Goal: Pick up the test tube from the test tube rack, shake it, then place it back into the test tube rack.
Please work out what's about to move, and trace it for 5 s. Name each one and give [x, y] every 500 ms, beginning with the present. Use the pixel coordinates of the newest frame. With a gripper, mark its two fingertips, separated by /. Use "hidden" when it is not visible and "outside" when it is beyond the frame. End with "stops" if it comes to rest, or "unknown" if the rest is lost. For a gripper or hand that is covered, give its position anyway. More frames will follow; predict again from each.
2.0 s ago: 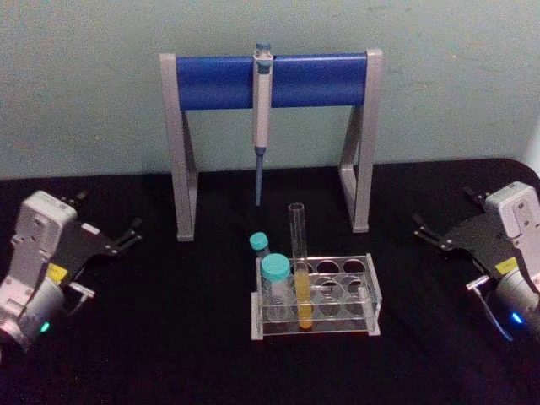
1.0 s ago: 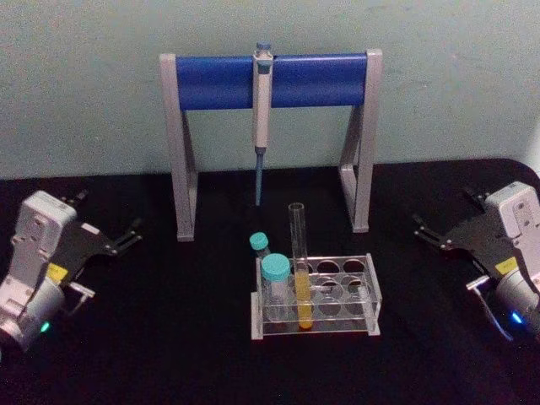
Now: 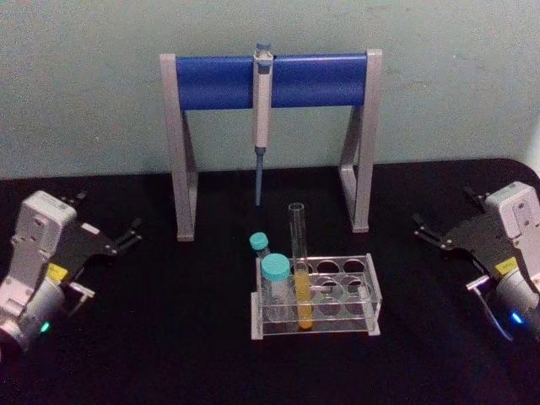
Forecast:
robot's right gripper: [419, 216]/[467, 190] [420, 216]/[468, 190] [401, 238]/[447, 209] [350, 260]/[391, 227] [305, 270]/[341, 234] [284, 253]/[320, 221] [280, 254]/[315, 222] [282, 251]/[314, 222] [290, 243]/[306, 229] [295, 240]/[304, 232] [298, 239]/[306, 231]

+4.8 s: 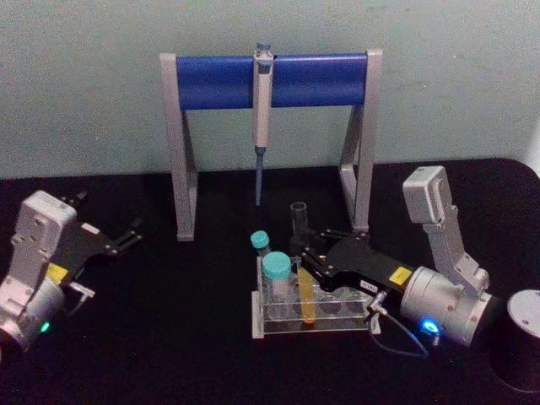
glass test tube with orange liquid: [304, 263] [305, 269] [312, 247] [317, 220] [321, 185] [329, 179] [326, 199] [316, 208] [333, 195] [344, 199] [332, 212]
robot's right gripper: [296, 239]/[305, 231] [302, 250]/[311, 241] [310, 236]/[319, 227] [316, 199]/[326, 189] [318, 162]/[328, 154] [327, 158]/[337, 150] [353, 185]/[362, 177] [313, 187]/[322, 178] [323, 167]/[332, 158] [354, 178]/[363, 170] [324, 201]/[333, 192]

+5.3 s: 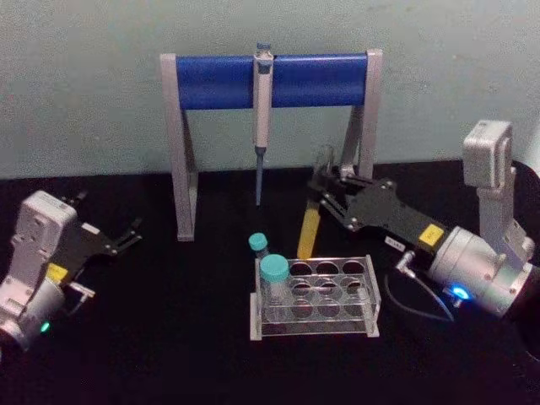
glass test tube with orange liquid: [315, 202] [332, 207] [348, 212] [346, 206] [330, 192] [333, 189] [333, 189] [333, 190] [328, 202] [320, 226] [316, 235]
robot's right gripper: [314, 183]/[323, 174] [326, 169]/[336, 161] [357, 175]/[367, 167] [325, 206]/[334, 197] [322, 171]/[332, 163] [333, 168]/[343, 160] [333, 168]/[342, 160] [332, 169]/[341, 161] [325, 184]/[334, 174] [317, 209]/[325, 198] [313, 215]/[321, 204]

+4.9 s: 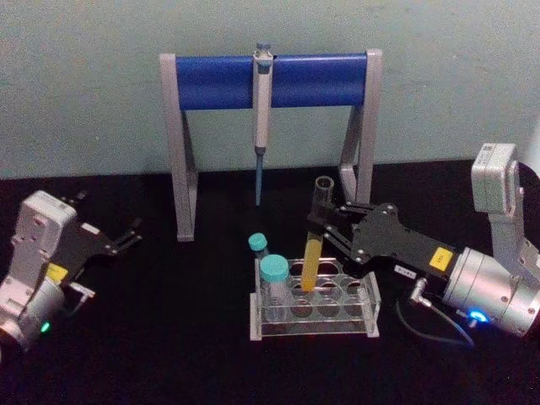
glass test tube with orange liquid: [316, 234] [313, 239] [310, 243] [306, 248] [304, 255] [304, 263] [304, 268] stops
robot's right gripper: [313, 215]/[321, 204] [308, 216]/[316, 206] [305, 220]/[313, 210] [302, 229]/[310, 220] [299, 236]/[307, 226] [299, 243]/[306, 234] [298, 250]/[305, 241] [298, 250]/[306, 241] [293, 255]/[308, 237] [286, 264]/[315, 229] [286, 262]/[318, 225]

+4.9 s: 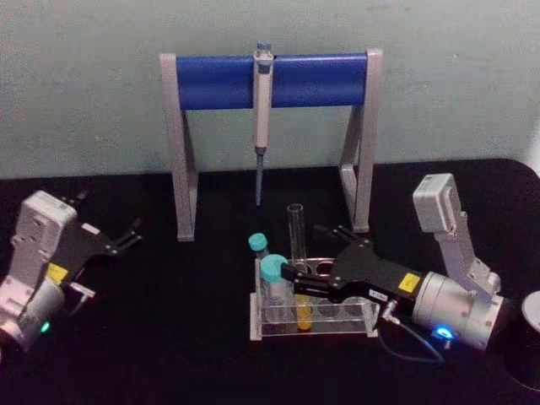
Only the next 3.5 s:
robot's right gripper: [285, 265]/[317, 228] [296, 229]/[331, 191] [349, 179]/[398, 148] [388, 188]/[442, 171] [389, 226]/[440, 214] [386, 249]/[435, 239] stops

